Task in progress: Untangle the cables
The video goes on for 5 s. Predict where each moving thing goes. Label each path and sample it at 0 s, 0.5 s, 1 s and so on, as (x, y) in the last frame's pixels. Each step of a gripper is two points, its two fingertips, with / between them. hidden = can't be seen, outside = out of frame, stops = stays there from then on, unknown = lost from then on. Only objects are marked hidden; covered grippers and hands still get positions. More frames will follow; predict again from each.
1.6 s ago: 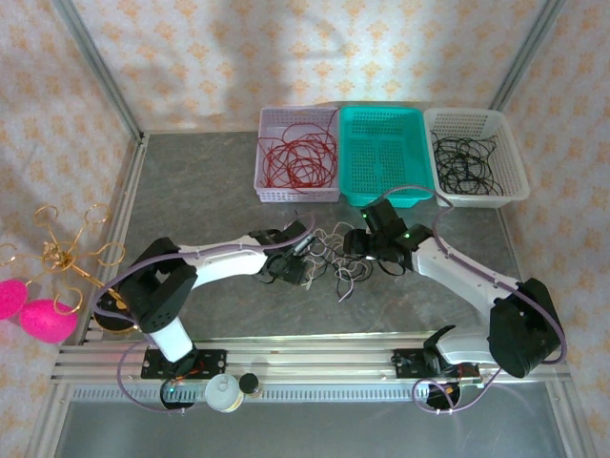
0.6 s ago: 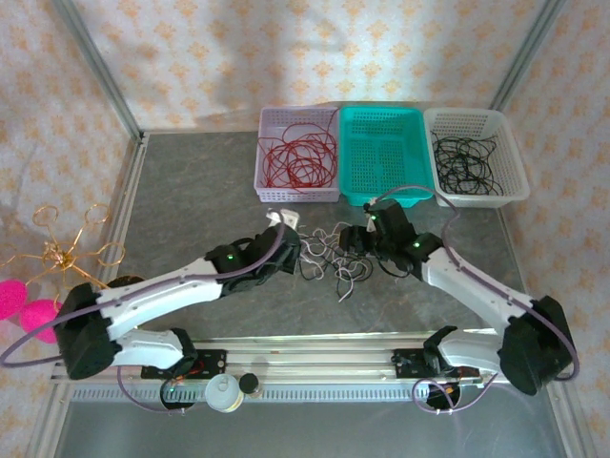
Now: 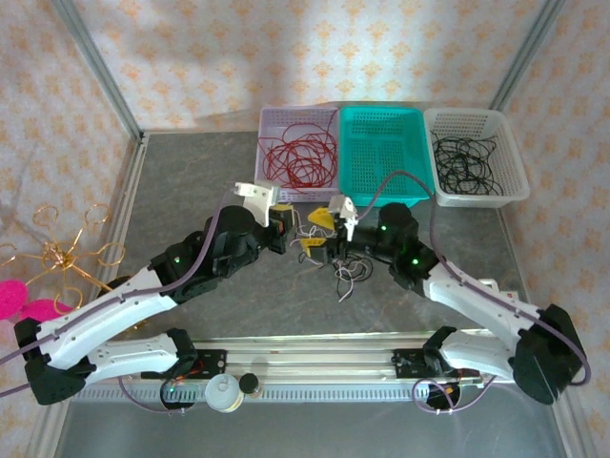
short white cable: (305, 242) (307, 235) (309, 228) (311, 221) (309, 210) (308, 199) (299, 176) (286, 160) (287, 168) (298, 182) (304, 187)
robot's left gripper: (290, 208)/(290, 208) (282, 185)/(282, 185) (256, 200)/(281, 189) (308, 196)/(318, 191) (312, 193)/(322, 189) (310, 183)/(310, 183) (298, 144)/(298, 144) (272, 102)/(272, 102) (272, 122)/(272, 122) (295, 160)/(295, 160) (301, 168)/(301, 168)
robot's right gripper: (302, 241)/(310, 219) (283, 227)/(283, 226) (296, 213)/(296, 212) (294, 216)/(294, 216) (292, 216)/(293, 216) (289, 209)/(292, 207) (281, 211)/(285, 207) (275, 213)/(276, 213) (330, 200)/(338, 199) (313, 181)/(319, 167) (283, 205)/(283, 203)

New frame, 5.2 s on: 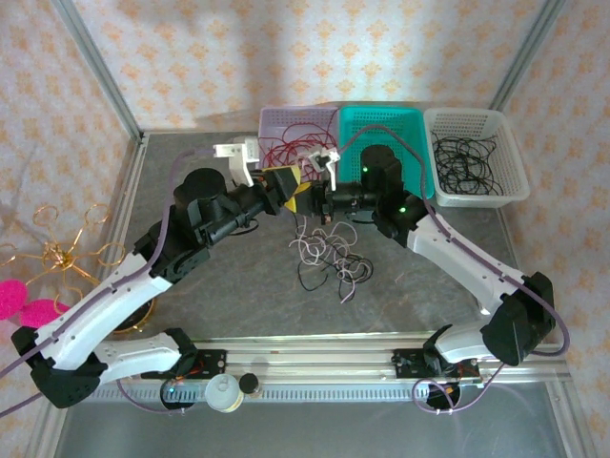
short white cable: (305, 188) (328, 175) (350, 163) (363, 160) (374, 159) (385, 158) stops
robot's left gripper: (291, 168)/(297, 168) (268, 189)/(289, 185) (257, 219)/(276, 215) (261, 226)/(281, 223) (253, 227)/(272, 222) (260, 249)/(277, 247) (255, 261)/(272, 258) (256, 267)/(272, 263) (259, 270)/(274, 267) (261, 270)/(275, 267) (259, 259)/(273, 256)
robot's right gripper: (284, 200)/(284, 200) (320, 165)/(321, 165) (364, 142)/(364, 142) (383, 153)/(384, 153) (392, 155)/(404, 160) (383, 147)/(399, 155) (348, 215)/(365, 220) (317, 236)/(333, 238) (328, 225)/(342, 233) (341, 231)/(343, 232) (346, 214)/(347, 215)

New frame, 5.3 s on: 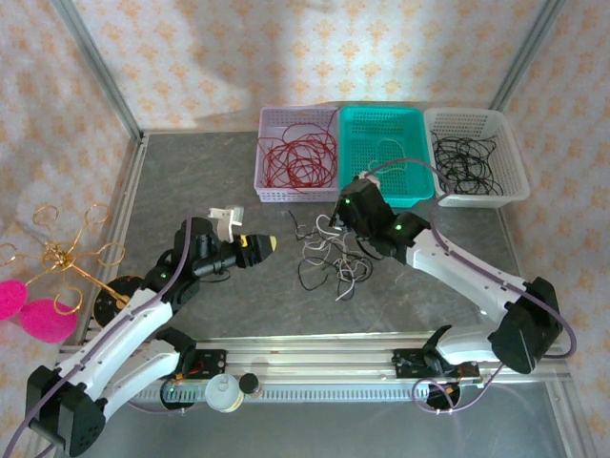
white cable: (325, 239) (322, 227) (319, 217) (315, 214) (314, 208) (307, 210) (294, 205) (289, 197) stops
long white cable: (335, 261) (332, 253) (329, 246) (324, 243) stops
black cable: (334, 264) (331, 261) (329, 258) (325, 256) stops
robot's left gripper: (261, 240)/(274, 240) (293, 209)/(307, 215) (309, 194)/(322, 199) (307, 190)/(319, 194) (315, 190)/(315, 190) (308, 210)/(308, 210) (292, 204)/(292, 204) (276, 171)/(276, 171) (282, 169)/(282, 169) (280, 170)/(280, 170) (279, 173)/(279, 173)
robot's right gripper: (340, 209)/(340, 209) (334, 172)/(335, 172) (322, 168)/(322, 168) (328, 171)/(328, 171) (330, 169)/(331, 169) (334, 163)/(339, 170) (366, 162)/(379, 165) (325, 230)/(331, 213) (301, 204)/(305, 182) (292, 172)/(295, 165) (298, 172)/(303, 158)

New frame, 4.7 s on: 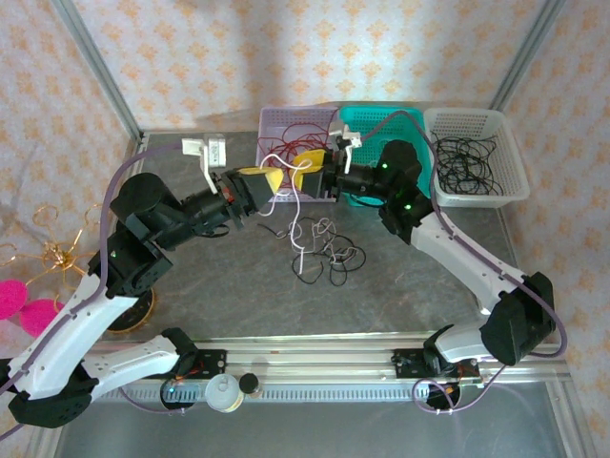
white cable: (289, 195) (286, 193) (289, 196) (286, 194) (340, 156) (376, 145) (380, 160) stops
robot's left gripper: (280, 171)/(280, 171) (279, 175)/(279, 175) (279, 176)/(279, 176) (279, 183)/(279, 183) (270, 198)/(283, 200) (265, 208)/(278, 210) (264, 215)/(276, 215) (265, 221)/(277, 219) (262, 240)/(275, 237) stops
robot's right gripper: (291, 174)/(294, 162) (312, 172)/(317, 157) (292, 180)/(296, 164) (285, 160)/(285, 159) (363, 72)/(363, 72) (398, 89)/(398, 89) (384, 141)/(400, 145) (381, 137)/(396, 140) (341, 243)/(350, 225) (337, 235)/(338, 214) (329, 236)/(328, 221)

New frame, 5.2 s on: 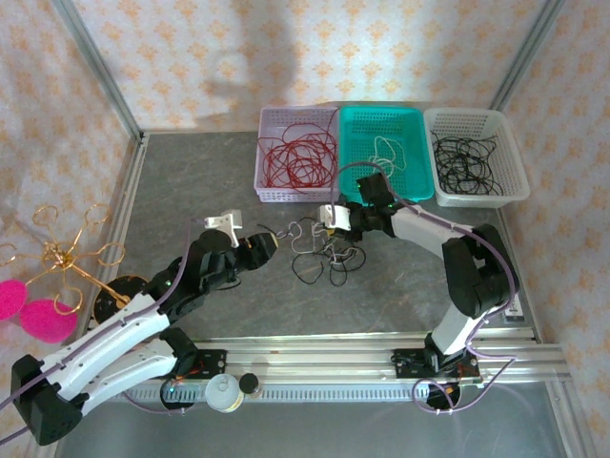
long white cable: (320, 241) (325, 238) (324, 247) (322, 247) (320, 246) (320, 245) (319, 244) (315, 243) (309, 237) (299, 222) (289, 206)
black cable: (324, 256) (326, 257) (321, 261) (318, 262) (317, 261) (317, 261) (314, 261) (311, 261) (307, 262) (302, 263) (297, 258)
robot's left gripper: (260, 241)/(273, 237) (262, 237)/(276, 235) (287, 228)/(302, 235) (305, 228)/(319, 238) (304, 238)/(308, 241) (306, 233)/(306, 233) (310, 228)/(314, 230) (293, 213)/(293, 213) (255, 162)/(255, 162) (274, 136)/(274, 136) (246, 93)/(246, 93)
robot's right gripper: (328, 230)/(328, 225) (331, 218)/(331, 218) (328, 223)/(328, 223) (328, 218)/(328, 218) (327, 217)/(327, 217) (325, 216)/(325, 216) (324, 216)/(324, 215) (329, 211)/(330, 210) (320, 230)/(325, 221) (286, 240)/(292, 223) (277, 250)/(286, 241)

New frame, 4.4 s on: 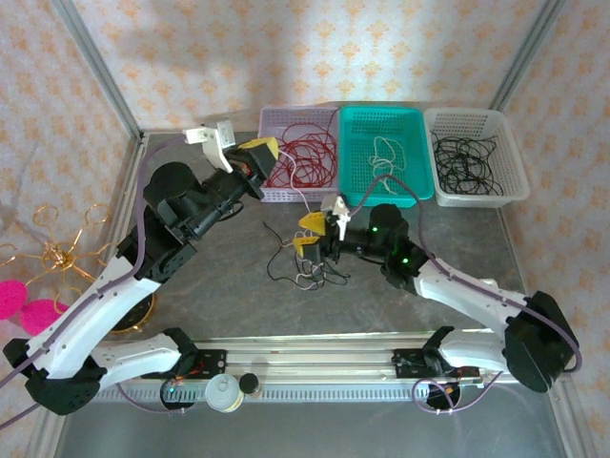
long white cable: (301, 225) (291, 210) (280, 194) (272, 180) (272, 172) (272, 165) (268, 172) (270, 185) (284, 193) (269, 181) (264, 165)
black cable: (303, 264) (298, 259) (292, 254) (292, 249) (314, 246) (336, 244) (338, 244) (328, 250) (320, 262) (300, 255) (302, 247)
robot's left gripper: (273, 139)/(273, 139) (255, 104)/(255, 104) (218, 59)/(218, 59) (174, 15)/(174, 15) outside outside (77, 0)/(77, 0) (194, 52)/(194, 52) (245, 70)/(245, 70) (198, 15)/(198, 15) outside
robot's right gripper: (294, 241)/(301, 223) (272, 248)/(281, 236) (292, 258)/(295, 255) (308, 268)/(309, 267) (328, 258)/(329, 258) (358, 254)/(359, 254) (368, 251)/(369, 252) (354, 241)/(365, 238) (312, 238)/(324, 224) (284, 245)/(288, 240) (296, 252)/(296, 252)

